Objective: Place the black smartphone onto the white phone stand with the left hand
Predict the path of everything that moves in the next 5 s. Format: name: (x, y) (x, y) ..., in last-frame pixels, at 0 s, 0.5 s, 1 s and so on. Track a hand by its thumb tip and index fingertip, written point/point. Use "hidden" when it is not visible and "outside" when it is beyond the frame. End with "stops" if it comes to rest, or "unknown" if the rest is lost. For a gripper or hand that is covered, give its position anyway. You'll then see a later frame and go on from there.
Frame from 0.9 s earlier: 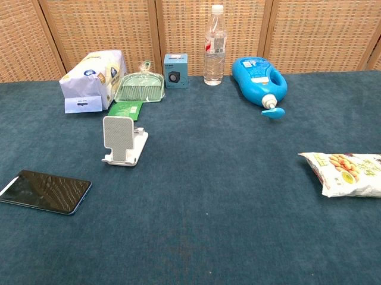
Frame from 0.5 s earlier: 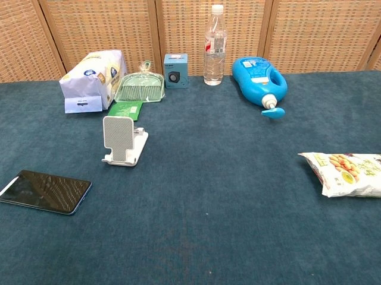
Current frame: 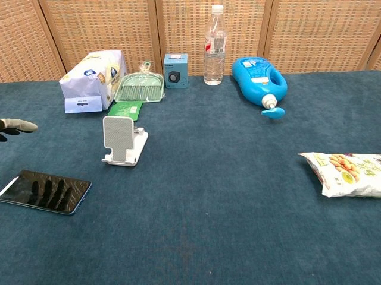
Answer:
black smartphone: (45, 191) (45, 191) (45, 191) (45, 191) (45, 189) (41, 175) (46, 131) (75, 88) (93, 95) (105, 108) (113, 115)
left robot hand: (0, 181)/(37, 127) (23, 198)/(60, 147) (28, 211)/(65, 163) (33, 212)/(65, 168) (35, 209)/(60, 171) (32, 196)/(55, 158) (36, 152)/(63, 114) (58, 100)/(95, 73) (74, 99)/(115, 89) (88, 111)/(128, 110) (96, 120)/(137, 121)

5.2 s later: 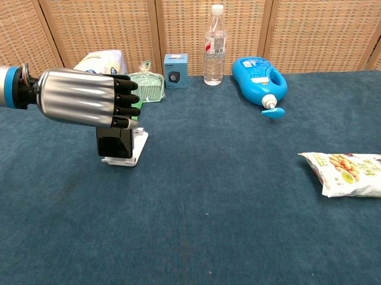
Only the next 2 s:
black smartphone: (113, 117) (114, 122) (119, 123) stops
left robot hand: (97, 123)/(138, 124) (96, 127)/(138, 131) (88, 112)/(154, 106) (79, 93)/(143, 74) outside

